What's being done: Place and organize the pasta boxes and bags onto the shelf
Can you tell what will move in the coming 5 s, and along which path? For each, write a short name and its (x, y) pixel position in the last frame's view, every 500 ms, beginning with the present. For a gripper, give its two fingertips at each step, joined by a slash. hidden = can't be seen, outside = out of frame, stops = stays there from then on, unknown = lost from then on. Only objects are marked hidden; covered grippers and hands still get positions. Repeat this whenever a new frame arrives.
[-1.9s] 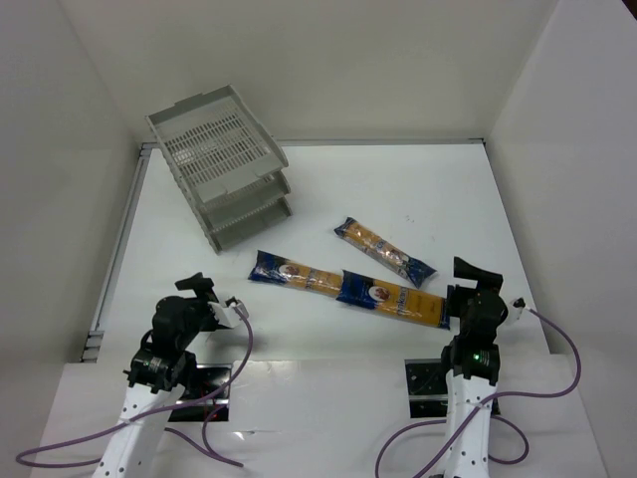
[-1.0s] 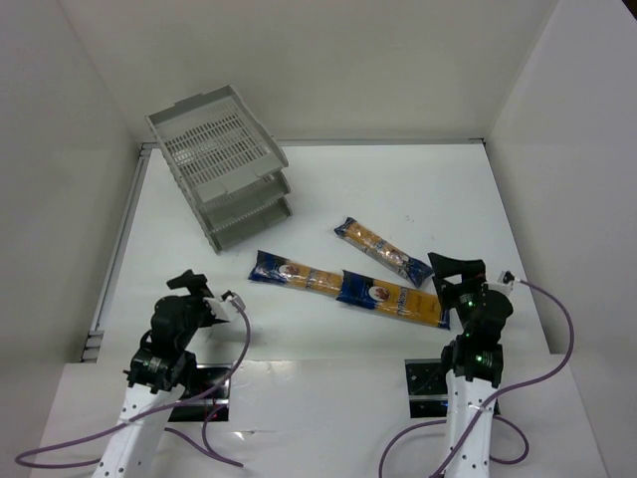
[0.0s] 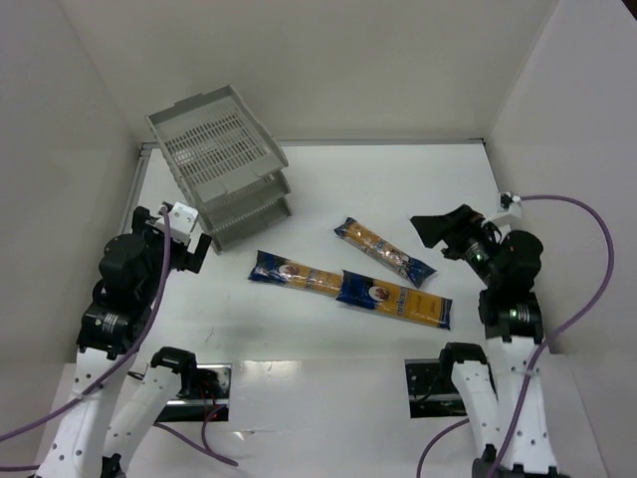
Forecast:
narrow blue and yellow spaghetti bag: (384, 252) (384, 252) (384, 252) (383, 251) (377, 245) (359, 231) (358, 213) (359, 224) (361, 230) (364, 225) (361, 203)
robot's left gripper: (164, 218)/(203, 236) (188, 202)/(224, 214) (183, 210)/(219, 217) (184, 210)/(220, 218) (186, 211)/(221, 218) (185, 220)/(218, 233) (173, 217)/(207, 233) stops
robot's right gripper: (414, 216)/(435, 225) (338, 181)/(371, 177) (366, 240)/(394, 225) (368, 252)/(393, 234) (369, 244)/(378, 237) (345, 227)/(356, 223) (354, 202)/(365, 200) (352, 221)/(367, 220) (353, 233)/(382, 230) (359, 230)/(370, 229) (357, 211)/(368, 210)

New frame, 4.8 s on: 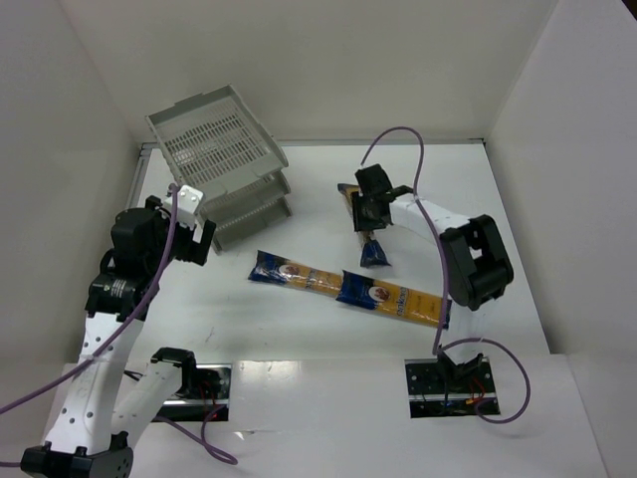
narrow blue and yellow spaghetti bag: (363, 225) (356, 161) (307, 113) (233, 116) (225, 155) (223, 162) (220, 161) (214, 156) (209, 149) stops
robot's left gripper: (175, 219)/(210, 235) (173, 219)/(208, 234) (149, 218)/(189, 221) (145, 221)/(184, 221) (146, 226)/(185, 226) (146, 228)/(185, 228) (148, 229)/(186, 229) (148, 230)/(187, 231) stops
robot's right gripper: (357, 228)/(368, 227) (359, 208)/(371, 207) (283, 84)/(298, 80) (221, 143)/(233, 138) (204, 141)/(232, 132) (220, 134)/(227, 131) (262, 195)/(262, 195) (227, 187)/(227, 187) (221, 204)/(247, 181) (297, 271)/(321, 247) (307, 292)/(325, 270)

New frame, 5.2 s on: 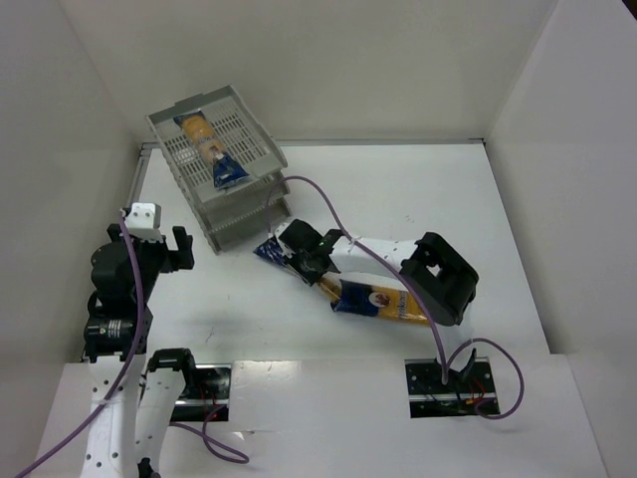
blue and yellow spaghetti bag: (302, 272) (301, 264) (300, 260) (285, 236) (255, 214) (238, 198) (239, 201) (237, 199) (230, 187) (226, 174) (227, 174)
wide blue and yellow spaghetti bag: (392, 304) (394, 319) stops
robot's left gripper: (150, 233)/(190, 235) (147, 234)/(186, 235) (164, 235)/(184, 237) (165, 235)/(187, 237) (163, 235)/(187, 237) (161, 235)/(186, 237) (155, 235)/(189, 236) (155, 236)/(191, 237) (153, 236)/(189, 237) (153, 235)/(192, 238) (198, 228)/(225, 234)
robot's right gripper: (309, 278)/(314, 273) (299, 270)/(308, 262) (297, 265)/(307, 258) (281, 241)/(292, 235) (247, 219)/(258, 212) (235, 204)/(249, 198) (244, 209)/(251, 205) (276, 260)/(276, 260) (246, 220)/(246, 220) (249, 225)/(272, 211) (333, 292)/(359, 283)

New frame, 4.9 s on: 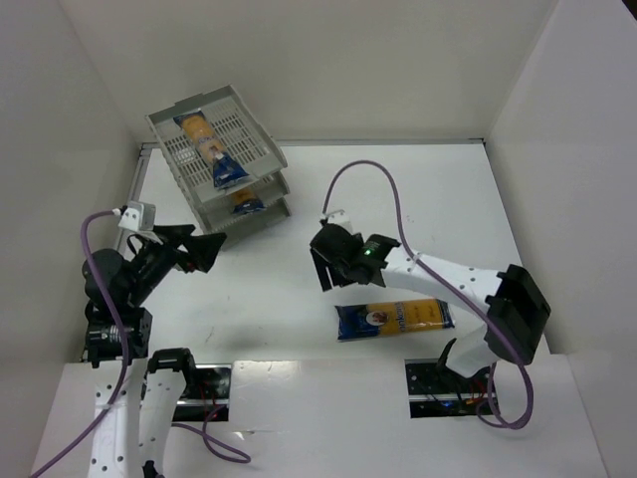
wide blue and yellow spaghetti bag: (394, 319) (394, 319) (386, 318) (299, 285) (270, 273) (274, 277) (287, 286) (289, 289) (288, 288) (285, 277) (267, 248)
robot's left gripper: (195, 225)/(224, 233) (202, 240)/(228, 244) (203, 244)/(229, 247) (201, 243)/(227, 247) (152, 214)/(193, 222) (142, 225)/(185, 229) (145, 227)/(187, 231) stops
robot's right gripper: (327, 280)/(354, 271) (334, 318)/(358, 309) (346, 323)/(346, 323) (236, 288)/(263, 269) (274, 278)/(293, 251) (271, 267)/(276, 256) (292, 306)/(308, 278) (297, 309)/(312, 281) (287, 291)/(289, 287) (297, 287)/(301, 283) (269, 248)/(274, 245)

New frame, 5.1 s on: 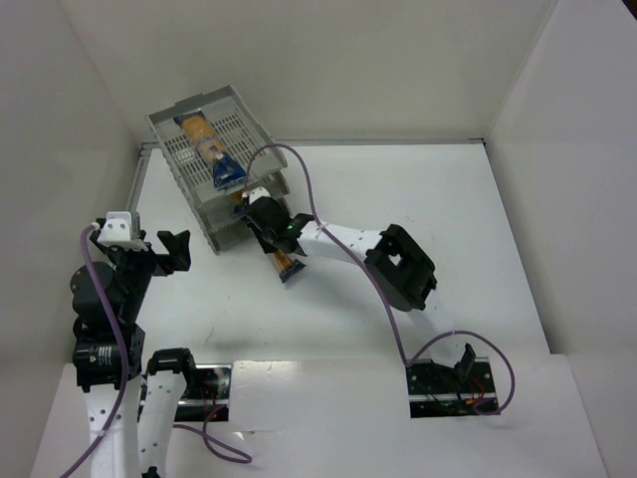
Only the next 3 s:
wide blue and yellow spaghetti bag: (261, 239) (251, 234) (248, 229) (236, 210) (230, 202) stops
robot's left gripper: (146, 229)/(187, 230) (146, 230)/(187, 230) (148, 233)/(188, 233) (145, 234)/(185, 232) (143, 230)/(183, 228) (140, 233)/(180, 229) (65, 251)/(109, 228)
robot's right gripper: (264, 242)/(270, 239) (285, 247)/(286, 247) (282, 272)/(282, 272) (255, 236)/(255, 236) (259, 229)/(259, 229) (265, 243)/(296, 234) (362, 235)/(390, 244)

